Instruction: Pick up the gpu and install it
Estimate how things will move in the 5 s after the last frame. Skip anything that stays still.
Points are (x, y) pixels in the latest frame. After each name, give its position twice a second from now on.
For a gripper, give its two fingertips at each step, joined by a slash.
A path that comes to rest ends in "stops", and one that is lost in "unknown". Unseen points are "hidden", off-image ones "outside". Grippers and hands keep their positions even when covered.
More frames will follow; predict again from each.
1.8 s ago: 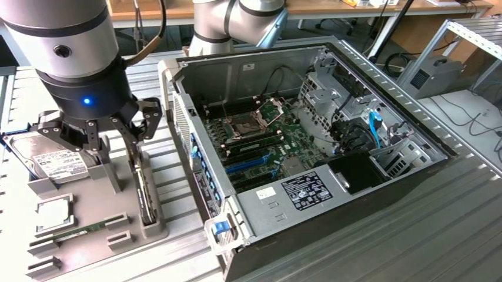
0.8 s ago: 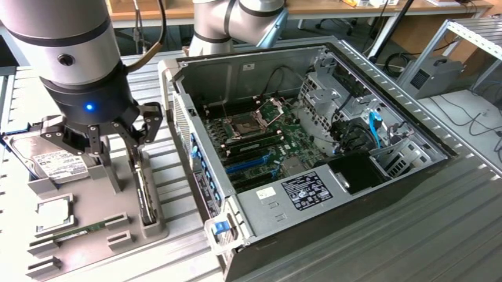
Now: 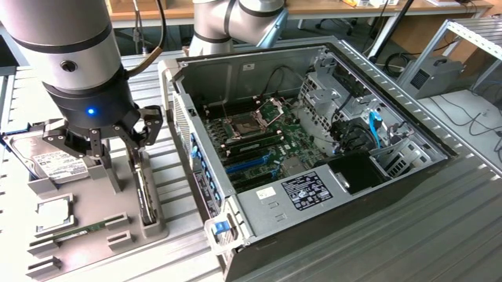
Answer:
gripper: (138, 158)/(111, 163) (138, 158)/(111, 164) (138, 158)/(111, 164) (138, 159)/(112, 164) (140, 164)/(114, 170) (141, 168)/(115, 174) (142, 172)/(116, 178) stops

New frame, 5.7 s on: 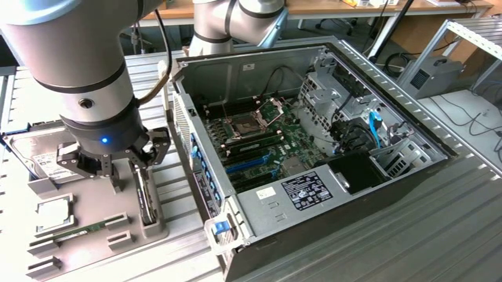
gripper: (145, 176)/(120, 181) (146, 178)/(121, 184) (147, 180)/(122, 186) (150, 180)/(125, 185) (152, 181)/(127, 187) (152, 184)/(128, 189) stops

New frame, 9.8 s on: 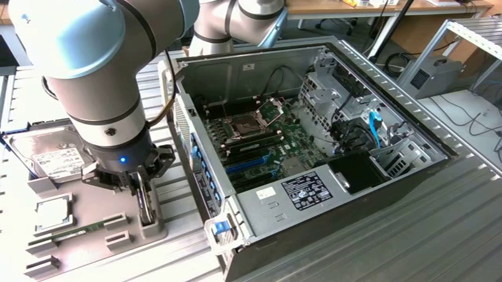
graphics card: (143, 191) (143, 191) (141, 190) (140, 188) (139, 186) (138, 182) (136, 179) (134, 174) (132, 168) (130, 163) (129, 157)
gripper: (147, 188)/(136, 191) (147, 188)/(136, 191) (146, 186)/(136, 189) (146, 185)/(135, 188) (145, 182)/(134, 185) (143, 177)/(132, 180) (142, 173)/(131, 176) (140, 167)/(128, 170) (138, 161)/(126, 164) (136, 154)/(123, 157) (134, 148)/(121, 151)

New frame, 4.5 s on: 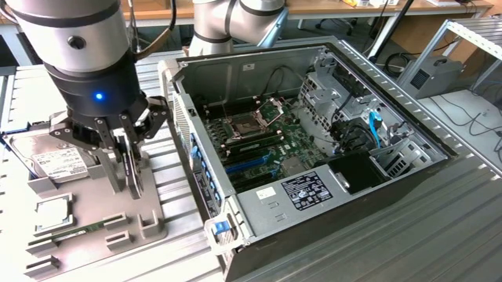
graphics card: (130, 163) (129, 157) (127, 151) (124, 145) (122, 139) (121, 134) (119, 129) (118, 124) (117, 119) (115, 114) (119, 113)
gripper: (136, 154)/(123, 157) (134, 148)/(121, 151) (133, 142)/(119, 145) (130, 135)/(116, 138) (129, 131)/(115, 134) (127, 125)/(113, 128) (125, 119)/(110, 122) (124, 114)/(108, 117) (122, 107)/(106, 110) stops

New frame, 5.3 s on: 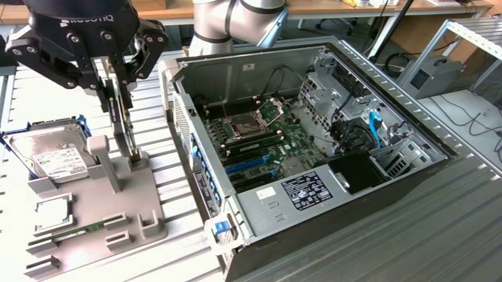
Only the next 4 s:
graphics card: (122, 112) (129, 110) (137, 108) (145, 106) (154, 104) (164, 101) (173, 99) (184, 97) (196, 94)
gripper: (127, 103)/(111, 106) (133, 102)/(118, 104) (140, 100)/(125, 103) (149, 98)/(134, 101) (157, 96)/(142, 99) (166, 94)/(152, 97) (176, 92)/(162, 94) (186, 90)/(172, 92) (197, 87)/(184, 89)

